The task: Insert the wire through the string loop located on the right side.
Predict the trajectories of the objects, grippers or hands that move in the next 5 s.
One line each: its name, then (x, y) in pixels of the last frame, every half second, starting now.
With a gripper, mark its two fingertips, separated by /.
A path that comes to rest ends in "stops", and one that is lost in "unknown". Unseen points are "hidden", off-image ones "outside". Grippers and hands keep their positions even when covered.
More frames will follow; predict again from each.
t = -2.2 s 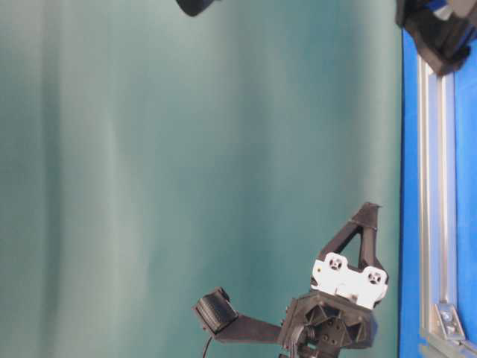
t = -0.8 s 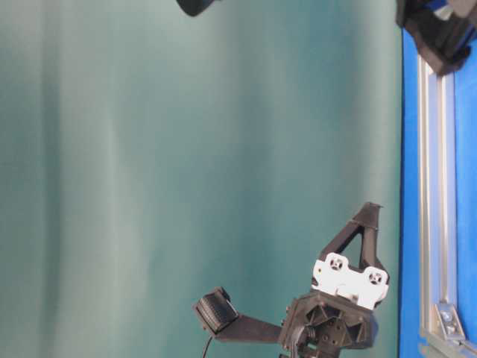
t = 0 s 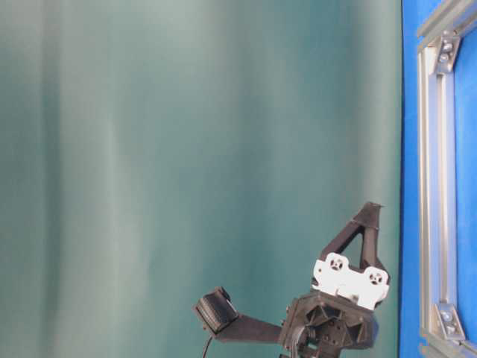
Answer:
left gripper: (378, 203)/(376, 203) (380, 201)/(378, 201) (380, 201)/(378, 201) (381, 200)/(378, 200) (381, 200)/(379, 200) (381, 200)/(379, 200) (381, 200)/(379, 200) (381, 200)/(379, 200) (381, 200)/(379, 200) (384, 196)/(382, 196) (437, 192)/(434, 191)

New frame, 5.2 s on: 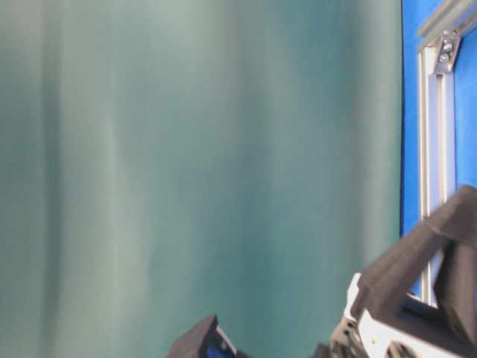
left gripper: (476, 190)/(472, 189) (467, 97)/(463, 97) (459, 5)/(455, 5) outside outside outside outside outside outside outside outside

